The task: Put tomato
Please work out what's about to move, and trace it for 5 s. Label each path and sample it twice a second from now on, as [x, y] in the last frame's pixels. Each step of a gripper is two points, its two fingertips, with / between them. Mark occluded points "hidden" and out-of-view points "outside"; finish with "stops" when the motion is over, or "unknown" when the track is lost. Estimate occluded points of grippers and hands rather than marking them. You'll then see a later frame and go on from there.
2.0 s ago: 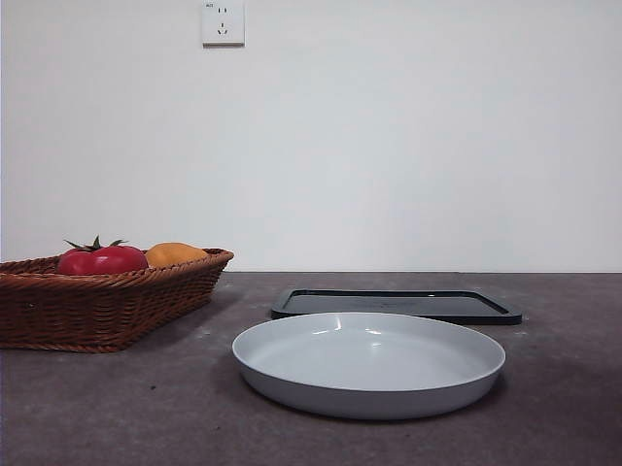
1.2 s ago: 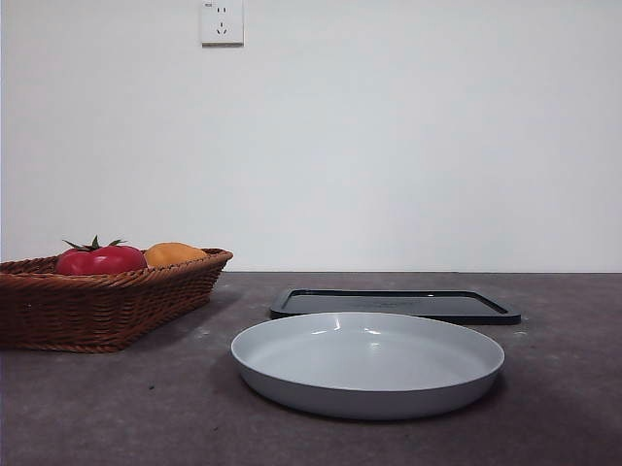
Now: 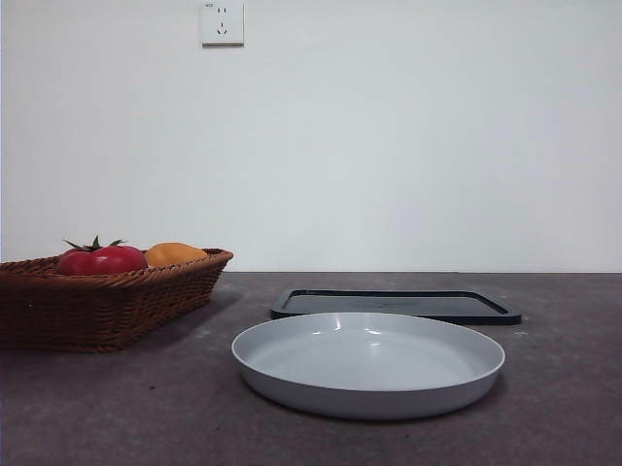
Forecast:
red tomato: [102, 283] [102, 283] [102, 283] [102, 283] [108, 282] [112, 282] [176, 266] [311, 229] [365, 309] [373, 327] [372, 327]
left gripper: outside outside outside [39, 175]/[112, 147] [62, 237]/[131, 223] [74, 263]/[140, 256] [136, 246]/[201, 236] [267, 211]/[332, 187] [328, 276]/[392, 279] [324, 235]/[404, 233] [207, 101]/[287, 59]

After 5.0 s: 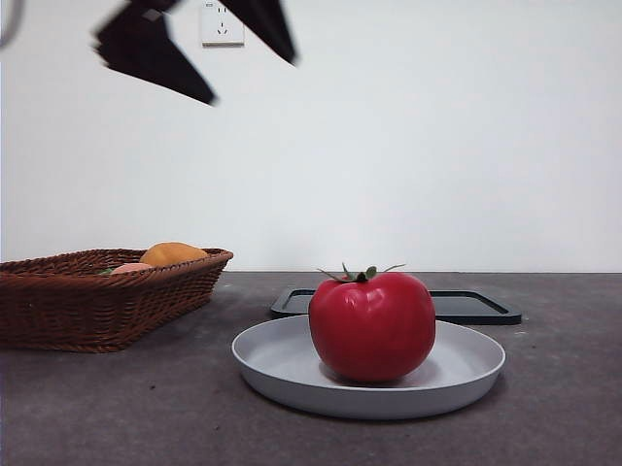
red tomato: [372, 327] [377, 327] [375, 327] [374, 327] [375, 327] [375, 324] [360, 191] [399, 241] [390, 281] stops
left gripper: [214, 102]/[294, 61] [37, 68]/[126, 4] [10, 69]/[95, 1] stops
right gripper: outside [542, 0]/[589, 48] [452, 15]/[517, 108] [344, 211]/[428, 231] [325, 305]/[411, 292] [329, 335]/[412, 310] [322, 194]/[399, 187] [368, 245]/[427, 238] [359, 280]/[419, 272] [359, 220]/[423, 221] [401, 65]/[475, 94]

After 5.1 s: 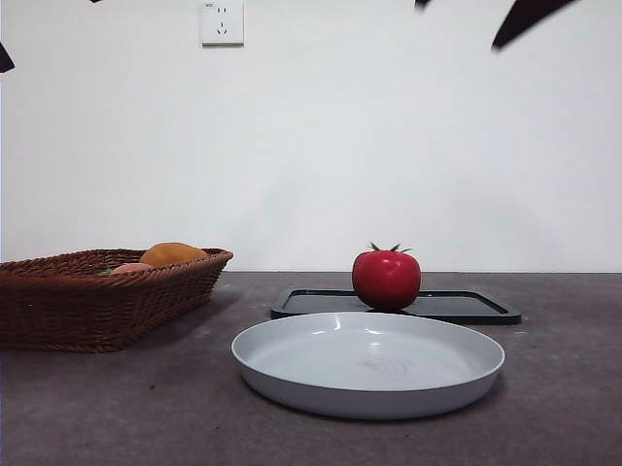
left gripper: [12, 68]/[96, 0] [12, 68]/[96, 0] [12, 68]/[92, 3] [43, 41]/[55, 35] [43, 41]/[55, 35] outside outside outside outside outside outside
right gripper: [419, 9]/[496, 48] [535, 0]/[588, 6] [540, 0]/[584, 43] [556, 0]/[566, 3] stops

